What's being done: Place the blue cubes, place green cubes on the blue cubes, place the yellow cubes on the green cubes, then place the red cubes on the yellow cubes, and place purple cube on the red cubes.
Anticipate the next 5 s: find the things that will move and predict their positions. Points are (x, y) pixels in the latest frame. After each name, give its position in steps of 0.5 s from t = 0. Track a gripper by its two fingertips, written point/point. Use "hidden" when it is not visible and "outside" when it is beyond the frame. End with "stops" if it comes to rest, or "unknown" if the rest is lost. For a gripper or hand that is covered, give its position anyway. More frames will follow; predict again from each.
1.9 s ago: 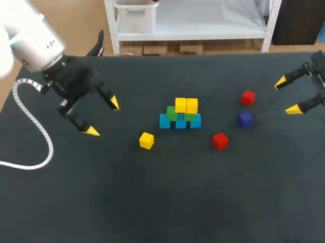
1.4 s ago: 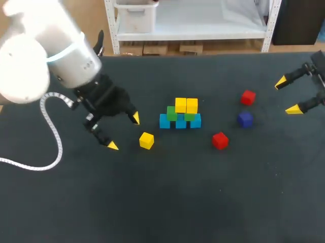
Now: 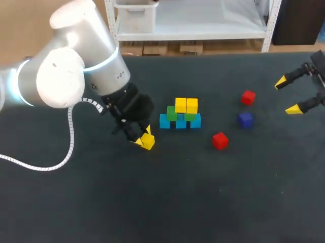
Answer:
yellow cube: (147, 141) (145, 126) (148, 117) (151, 108) (157, 104) (162, 104) (165, 104) (167, 105) stops
robot's left gripper: (148, 135)/(142, 143) (143, 121)/(140, 129) (135, 105)/(135, 113) (144, 100)/(143, 108) (155, 99)/(154, 107) (158, 99)/(158, 107) (162, 100)/(161, 108) (164, 100)/(163, 108) stops

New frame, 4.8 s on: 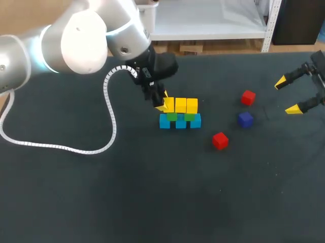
robot's left gripper: (165, 101)/(165, 108) (166, 101)/(165, 108) (166, 101)/(165, 108) (167, 99)/(165, 111) (159, 91)/(157, 111) (154, 102)/(154, 107) (157, 105)/(157, 105) (160, 103)/(160, 103) (160, 103)/(160, 103) (146, 92)/(146, 95) (115, 79)/(113, 97)

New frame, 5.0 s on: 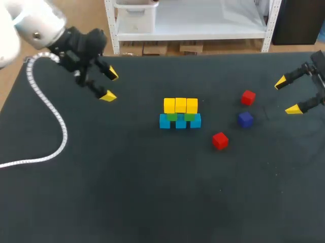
robot's left gripper: (115, 79)/(113, 97) (98, 80)/(94, 101) (98, 82)/(92, 105) stops
robot's right gripper: (286, 111)/(276, 88) (286, 111)/(276, 88) (286, 111)/(276, 88) (283, 100)/(268, 76) (270, 94)/(248, 75) (273, 94)/(247, 84) (266, 98)/(241, 86) (266, 97)/(240, 86) (262, 97)/(237, 86) (255, 98)/(241, 92) (254, 94)/(246, 90)

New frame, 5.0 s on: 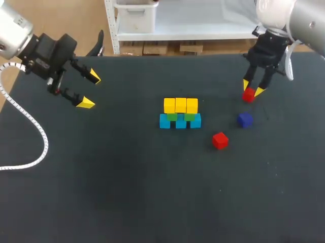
red cube: (249, 95) (251, 91) (253, 88) (254, 84) (241, 79) (227, 79) (212, 84) (197, 87) (188, 89) (188, 93) (188, 97)
robot's right gripper: (254, 94)/(246, 90) (257, 78)/(251, 72) (256, 86)/(251, 79) (259, 88)/(255, 80) (251, 84)/(246, 77) (231, 83)/(229, 75) (215, 89)/(215, 81) (201, 90)/(201, 82) (188, 90)/(188, 83) (189, 94)/(189, 87) (192, 100)/(192, 92)

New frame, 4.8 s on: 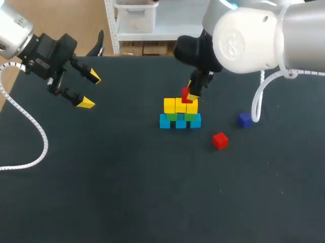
robot's right gripper: (191, 98)/(191, 90) (192, 101)/(192, 93) (190, 100)/(191, 93) (190, 100)/(191, 93) (190, 100)/(190, 93) (190, 100)/(190, 93) (190, 100)/(190, 93) (190, 100)/(190, 93) (189, 100)/(190, 93) (189, 101)/(190, 91) (189, 102)/(191, 82)

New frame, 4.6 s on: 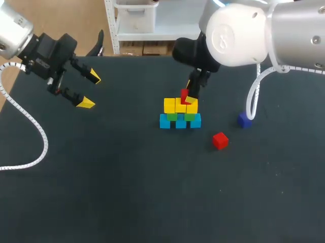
red cube: (220, 141) (220, 141) (220, 141) (220, 141) (220, 141) (220, 141) (220, 141) (220, 141) (221, 142) (219, 139) (202, 137)
robot's right gripper: (189, 101)/(190, 91) (189, 98)/(191, 77) (216, 98)/(214, 74) (246, 111)/(242, 84) (254, 118)/(240, 92) (242, 136)/(222, 112) (238, 135)/(216, 114) (235, 147)/(215, 126) (231, 151)/(216, 135) (225, 144)/(219, 137) (208, 140)/(202, 132)

